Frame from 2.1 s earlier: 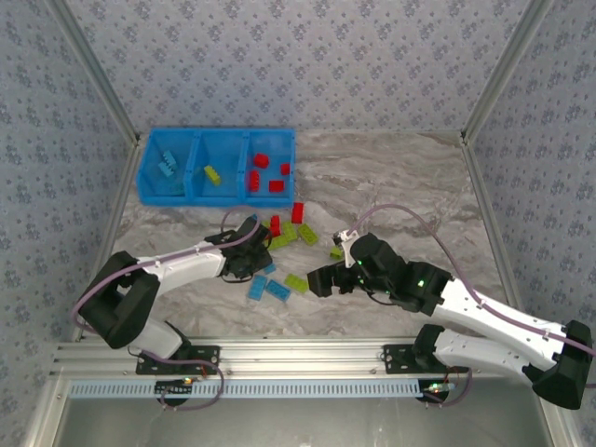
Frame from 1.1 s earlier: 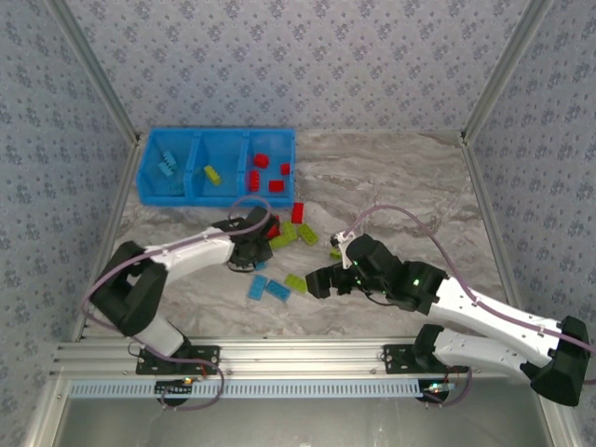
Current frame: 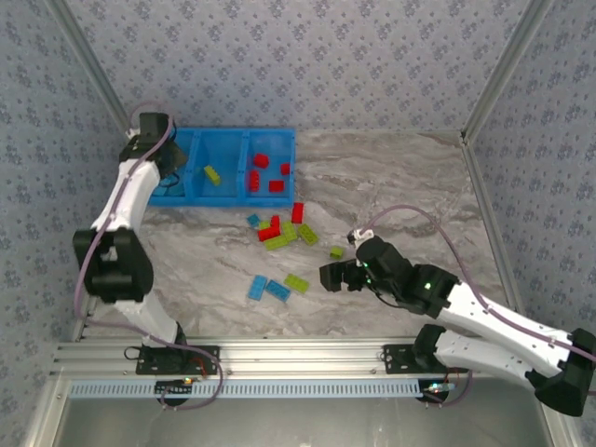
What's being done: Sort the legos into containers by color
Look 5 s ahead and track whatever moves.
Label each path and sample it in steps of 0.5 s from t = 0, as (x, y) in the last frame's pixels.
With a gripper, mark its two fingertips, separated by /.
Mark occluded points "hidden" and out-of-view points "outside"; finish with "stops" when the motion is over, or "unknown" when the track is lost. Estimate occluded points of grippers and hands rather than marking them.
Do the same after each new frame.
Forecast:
small green lego brick: (336, 252) hidden (336, 252) hidden hidden (210, 176) (212, 178) (216, 181) stops
robot's left gripper: (162, 167)/(175, 158) (240, 216)/(257, 226) (254, 252)/(264, 286) (247, 241)/(262, 276) (188, 210)/(223, 224) (172, 209)/(210, 220) (174, 210)/(211, 220) (206, 218)/(240, 227) (234, 285)/(260, 294) (248, 292)/(263, 297) (245, 267)/(254, 269)
robot's right gripper: (324, 270)/(355, 262) (328, 245)/(359, 249) (331, 246)/(346, 250) (329, 235)/(339, 239) (246, 187)/(256, 184) (213, 158)/(229, 151) (225, 195)/(242, 178) (296, 223)/(320, 191) (334, 264)/(364, 239) (330, 270)/(360, 250) (317, 274)/(345, 255)

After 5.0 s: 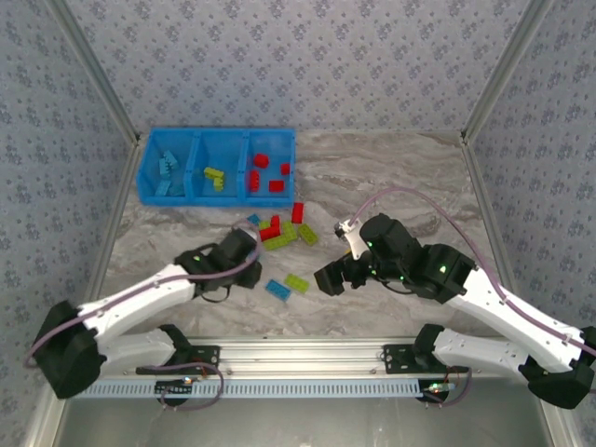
red lego brick: (297, 212) (297, 212) (297, 212) (297, 212) (297, 212) (297, 212) hidden (310, 198) hidden hidden hidden
robot's left gripper: (246, 268)/(255, 270) (180, 193)/(189, 191) (155, 166)/(170, 160) (216, 179)/(232, 182) (247, 251)/(260, 274) (242, 247)/(258, 273) (239, 245)/(258, 274) (229, 240)/(253, 269) (204, 228)/(236, 249) stops
robot's right gripper: (317, 274)/(345, 256) (318, 270)/(347, 253) (323, 270)/(352, 254) (310, 254)/(343, 240) (299, 237)/(326, 225) (293, 212)/(319, 209) (299, 214)/(311, 214) (319, 217)/(328, 217) (273, 171)/(283, 168) (266, 164)/(279, 160) (286, 196)/(310, 187)

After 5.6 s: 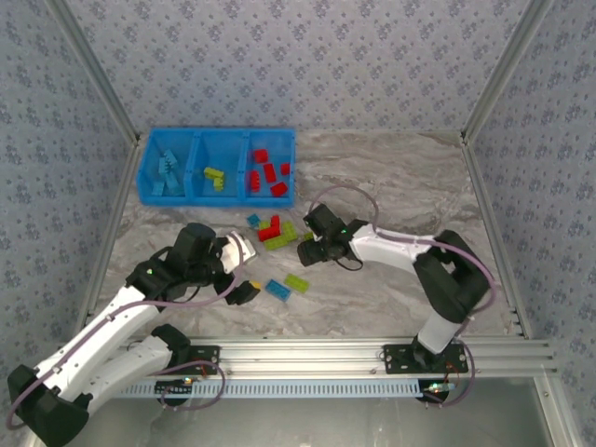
green lego brick: (312, 242) hidden (254, 201) (218, 175) (218, 188) stops
robot's left gripper: (241, 254)/(259, 284) (244, 256)/(259, 288) (197, 228)/(230, 247) (183, 226)/(219, 242) (186, 227)/(221, 243) (202, 233)/(233, 252) (251, 261)/(278, 279) (265, 285)/(292, 302) (274, 282)/(291, 293) (218, 223)/(239, 224) (157, 168)/(175, 160)
robot's right gripper: (306, 254)/(328, 247) (309, 246)/(319, 243) (246, 211)/(255, 207) (213, 172)/(224, 165) (223, 191)/(242, 179) (267, 214)/(290, 191) (324, 257)/(354, 234) (319, 258)/(349, 240) (316, 257)/(345, 240) (316, 252)/(344, 238) (317, 256)/(345, 244)

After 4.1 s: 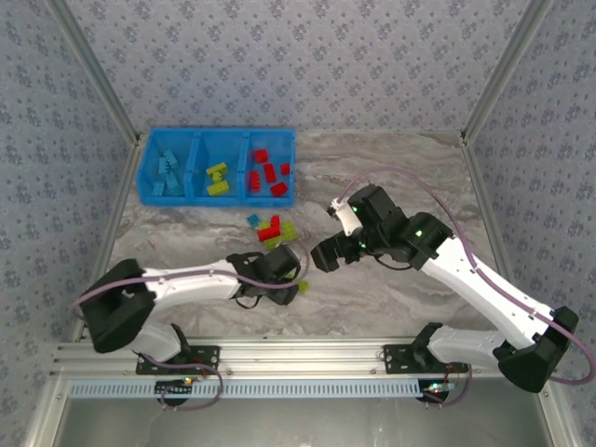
green lego brick: (296, 283) (296, 283) (296, 283) (296, 283) (296, 283) (294, 280) (274, 245) (242, 192) (221, 175) (220, 184) (220, 184)
robot's left gripper: (272, 279)/(290, 289) (196, 207)/(217, 204) (156, 166)/(174, 158) (159, 160)/(181, 150) (259, 225)/(275, 247) (259, 279)/(266, 317) (246, 269)/(257, 307) (184, 232)/(221, 252) (177, 231)/(214, 246) (179, 231)/(216, 247) (207, 235)/(241, 242)
robot's right gripper: (316, 255)/(345, 239) (315, 253)/(343, 239) (318, 257)/(346, 245) (319, 256)/(347, 247) (299, 275)/(329, 261) (298, 292)/(314, 280) (291, 276)/(298, 271) (245, 200)/(251, 197) (223, 164)/(235, 159) (240, 189)/(252, 181) (267, 190)/(286, 174)

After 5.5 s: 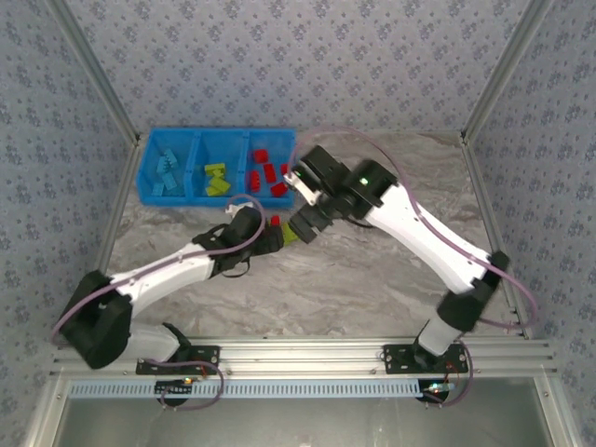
robot's left gripper: (243, 241)/(275, 234) (254, 239)/(284, 233) (259, 232)/(282, 228) (257, 235)/(276, 231) (251, 176)/(271, 171) (257, 155)/(279, 152) (246, 149)/(267, 147) (233, 190)/(261, 187) (221, 273)/(251, 275) (238, 273)/(250, 273) (254, 219)/(263, 219)
robot's right gripper: (302, 225)/(331, 199) (325, 244)/(357, 222) (322, 240)/(354, 221) (317, 241)/(349, 224) (318, 238)/(350, 222) (329, 242)/(362, 226) (319, 246)/(351, 232) (313, 257)/(344, 245) (300, 256)/(331, 244) stops

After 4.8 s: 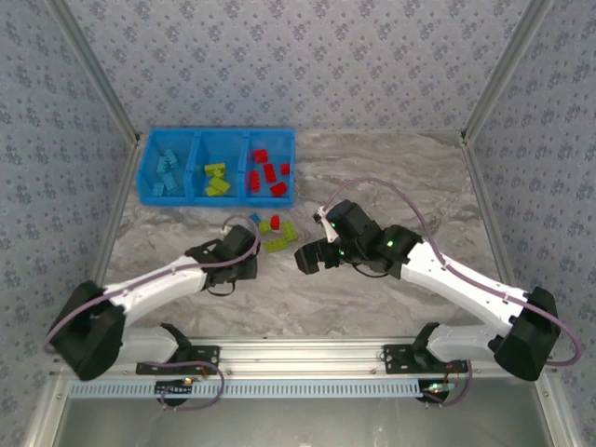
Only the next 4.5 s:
green lego brick: (276, 245) (276, 245) (276, 245) hidden hidden hidden hidden hidden hidden (216, 179)
robot's left gripper: (243, 265)/(250, 265) (264, 166)/(273, 165) (256, 166)/(273, 165) (230, 217)/(254, 238) (231, 259)/(248, 293) (226, 257)/(245, 292) (225, 256)/(244, 290) (182, 238)/(217, 258) (151, 234)/(190, 236) (155, 232)/(193, 234)
robot's right gripper: (301, 257)/(331, 245) (303, 257)/(333, 246) (308, 263)/(338, 252) (281, 259)/(312, 250) (259, 250)/(290, 242) (261, 250)/(288, 244) (270, 249)/(288, 244) (248, 221)/(268, 215) (205, 174)/(222, 166) (219, 178)/(245, 166)

